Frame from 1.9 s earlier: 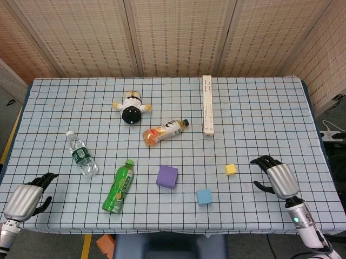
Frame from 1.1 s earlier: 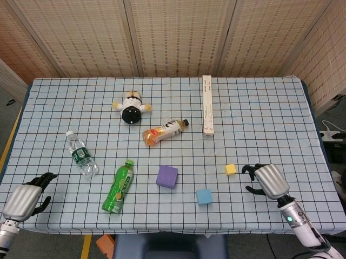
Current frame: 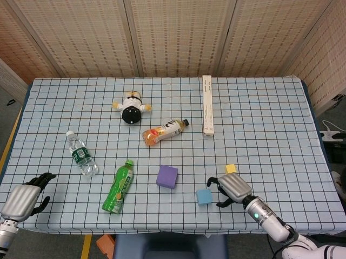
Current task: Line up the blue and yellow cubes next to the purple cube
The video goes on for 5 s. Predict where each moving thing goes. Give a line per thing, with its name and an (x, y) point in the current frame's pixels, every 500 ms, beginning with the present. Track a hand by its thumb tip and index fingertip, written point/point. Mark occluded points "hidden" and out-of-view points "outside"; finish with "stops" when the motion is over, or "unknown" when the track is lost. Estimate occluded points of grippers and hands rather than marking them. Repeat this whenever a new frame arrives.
blue cube: (204, 196) (204, 196) (204, 196) (203, 193) (200, 185) (190, 184) (186, 181) stops
right robot hand: (217, 205)/(208, 186) (212, 204)/(203, 185) (208, 204)/(201, 185) (206, 200)/(202, 185) (202, 193)/(199, 178) (192, 192)/(191, 176) (188, 189)/(187, 174) (185, 189)/(183, 174) (187, 188)/(183, 170) (190, 187)/(183, 165) (195, 175)/(188, 165)

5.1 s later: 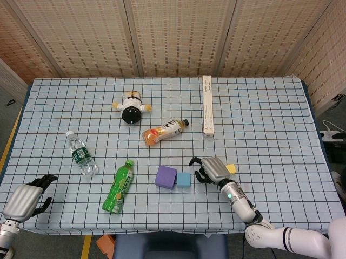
right robot hand: (196, 172)/(190, 165) (197, 170)/(189, 171) (198, 171)/(191, 173) (200, 175)/(194, 180) (198, 180)/(193, 185) (196, 182)/(190, 187) (195, 183)/(187, 188) (197, 181)/(189, 184) (214, 178)/(207, 166) (228, 175)/(222, 156) (230, 177)/(225, 160)

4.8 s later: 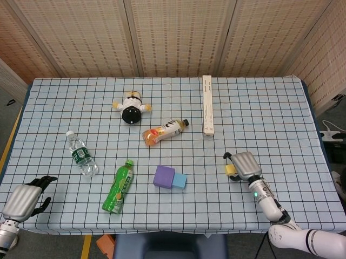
yellow cube: (230, 169) (230, 170) (229, 170) (212, 177) (202, 181) (196, 183) (194, 182) (191, 182) stops
right robot hand: (230, 176)/(224, 158) (230, 177)/(227, 163) (228, 176)/(226, 165) (211, 182)/(210, 172) (201, 186)/(200, 176) (195, 188)/(194, 178) (192, 188)/(191, 178) (190, 188)/(189, 177) (190, 188)/(187, 174) (195, 188)/(190, 170) (203, 182)/(198, 173)

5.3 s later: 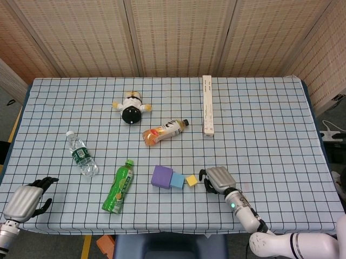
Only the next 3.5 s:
right robot hand: (205, 179)/(200, 180) (205, 181)/(200, 182) (203, 182)/(197, 183) (201, 183)/(196, 185) (199, 184)/(194, 187) (198, 183)/(192, 185) (201, 186)/(196, 187) (225, 179)/(221, 170)

